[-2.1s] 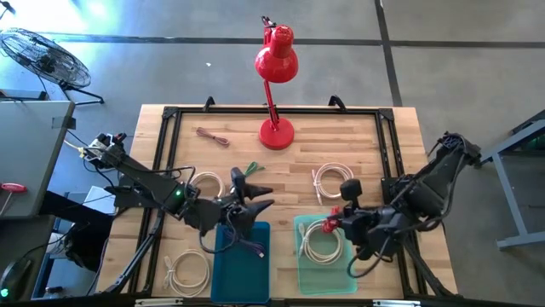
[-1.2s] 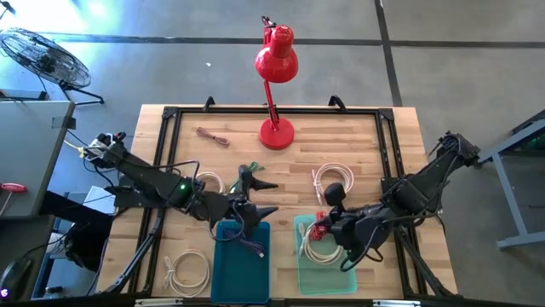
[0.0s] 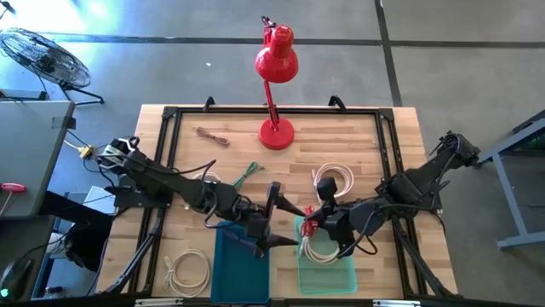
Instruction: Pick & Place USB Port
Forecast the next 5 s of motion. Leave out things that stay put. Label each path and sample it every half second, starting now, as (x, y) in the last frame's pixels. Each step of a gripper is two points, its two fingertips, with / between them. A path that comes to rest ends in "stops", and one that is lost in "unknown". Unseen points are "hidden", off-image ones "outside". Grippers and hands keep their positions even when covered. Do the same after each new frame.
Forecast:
red bundled cable: (309, 222) (309, 223) (309, 222) (310, 221) (311, 217) (296, 205) (260, 208) (238, 229) (242, 246) (243, 256) (242, 261)
robot's left gripper: (306, 217)/(299, 244) (313, 213)/(308, 239) (314, 212)/(310, 230) (314, 219)/(313, 222) (314, 216)/(314, 218) (309, 204)/(309, 206) (262, 209)/(262, 211) (244, 235)/(244, 236) (245, 251)/(245, 252) (251, 255)/(251, 257) (254, 260)/(254, 262)
robot's right gripper: (306, 222)/(306, 221) (306, 222)/(306, 221) (306, 222)/(306, 221) (307, 223)/(306, 219) (310, 220)/(307, 202) (317, 214)/(315, 196) (322, 208)/(321, 190) (320, 204)/(321, 186) (320, 204)/(321, 186) (320, 206)/(321, 188) (321, 208)/(321, 190)

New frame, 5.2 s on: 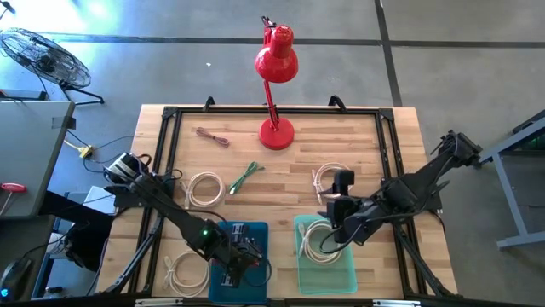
white coiled cable: (205, 189) (205, 189) (205, 189) (205, 189) (205, 189) (205, 189) (205, 189) (200, 194) (208, 193) (216, 184) (225, 180)
robot's left gripper: (251, 260)/(250, 262) (252, 249)/(250, 264) (242, 218)/(241, 232) (233, 174)/(231, 187) (197, 161)/(198, 173) (202, 173)/(203, 184) (197, 171)/(199, 182) (195, 180)/(195, 182) (207, 176)/(207, 176) (223, 158)/(223, 159) (212, 168)/(212, 169)
robot's right gripper: (319, 211)/(319, 194) (317, 216)/(317, 198) (317, 216)/(317, 199) (319, 216)/(318, 199) (320, 216)/(318, 199) (317, 214)/(316, 198) (314, 222)/(312, 206) (313, 223)/(311, 206) (312, 223)/(310, 206) (308, 209)/(311, 192) (299, 222)/(301, 205)

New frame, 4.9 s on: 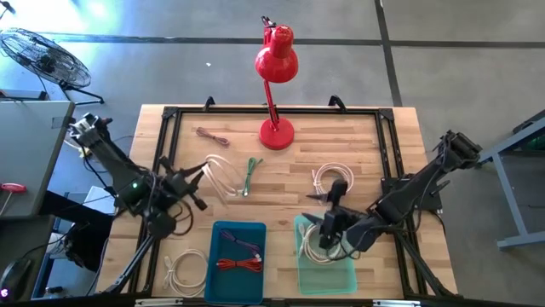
white coiled cable: (223, 177) (235, 196) (248, 217) (262, 220) (275, 222) (281, 220) (287, 217) (289, 216) (290, 214) (291, 213) (311, 196)
robot's left gripper: (209, 164)/(209, 164) (220, 179)/(221, 179) (239, 201)/(239, 202) (261, 220)/(261, 220) (274, 204)/(274, 204) (280, 199)/(281, 200) (285, 200)/(285, 200) (287, 199)/(287, 200) (288, 199)/(288, 199) (287, 199)/(288, 205) (286, 199)/(287, 213)
robot's right gripper: (303, 213)/(306, 197) (299, 240)/(299, 222) (291, 228)/(291, 209) (295, 245)/(290, 226) (295, 251)/(289, 232) (289, 250)/(283, 232) (287, 250)/(280, 232) (286, 248)/(279, 231) (280, 244)/(276, 234) (278, 240)/(278, 238) (281, 236)/(280, 235)

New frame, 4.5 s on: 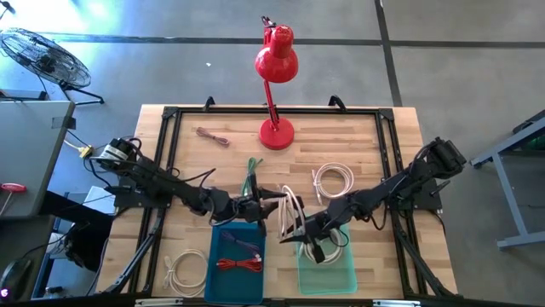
white coiled cable: (291, 213) (311, 196) (331, 180) (344, 174) (345, 185) (342, 198) (334, 214) (325, 231) (320, 242) stops
robot's left gripper: (287, 199)/(288, 205) (286, 199)/(287, 213) (271, 204)/(275, 221) (252, 211)/(257, 224) (246, 213)/(251, 225) (246, 214)/(251, 227) (246, 214)/(251, 227) (246, 214)/(251, 227) (246, 213)/(249, 226) (245, 212)/(249, 224) (247, 203)/(252, 214)
robot's right gripper: (278, 240)/(278, 238) (281, 236)/(280, 235) (307, 206)/(307, 204) (339, 185)/(339, 184) (345, 199)/(345, 197) (345, 231)/(345, 229) (334, 268)/(333, 267) (331, 268)/(330, 266) (323, 259)/(320, 250) (328, 275)/(323, 264) (324, 260)/(317, 248)

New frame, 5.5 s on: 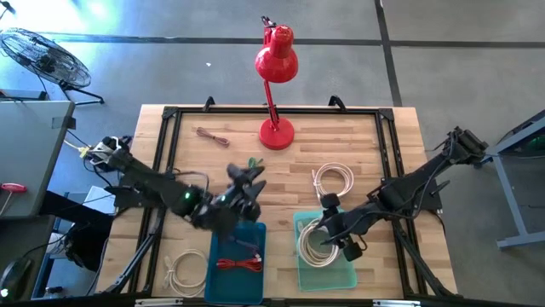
dusty pink bundled cable: (213, 137) (213, 137) (213, 137) (213, 137) (213, 137) (213, 137) (213, 137) (213, 137) (216, 143) (223, 156) (230, 170)
robot's left gripper: (265, 168)/(266, 180) (222, 126)/(221, 143) (211, 119)/(211, 135) (213, 122)/(211, 135) (212, 125)/(211, 134) (213, 133)/(212, 140) (216, 130)/(215, 138) (215, 136)/(213, 143) (211, 138)/(211, 139) (206, 139)/(206, 140) (222, 158)/(221, 158)
robot's right gripper: (320, 243)/(315, 230) (322, 230)/(318, 217) (323, 230)/(318, 217) (322, 228)/(317, 215) (321, 224)/(317, 212) (319, 222)/(315, 209) (318, 221)/(314, 208) (318, 221)/(314, 208) (318, 221)/(314, 208) (319, 220)/(315, 208) (323, 218)/(321, 206)

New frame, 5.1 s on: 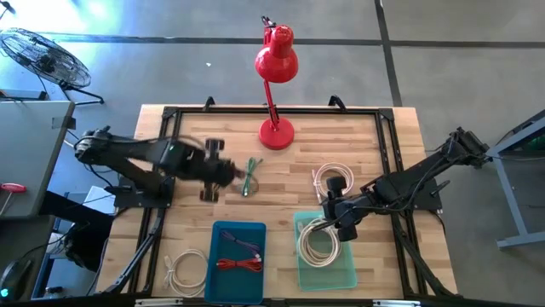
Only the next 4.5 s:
dusty pink bundled cable: (232, 172) (236, 229) (243, 250) hidden hidden hidden hidden hidden hidden hidden
robot's left gripper: (227, 169)/(227, 169) (231, 234)/(231, 234) (238, 270)/(238, 270) (240, 257)/(239, 260) (244, 249)/(240, 260) (249, 213)/(247, 224) (248, 189)/(247, 199) (248, 189)/(247, 199) (250, 184)/(249, 194) (251, 181)/(250, 190)
robot's right gripper: (324, 218)/(321, 205) (323, 218)/(321, 206) (320, 220)/(318, 207) (320, 220)/(318, 207) (320, 218)/(318, 205) (326, 177)/(329, 165) (342, 166)/(345, 155) (356, 186)/(356, 176) (348, 190)/(348, 180) (336, 196)/(334, 186)

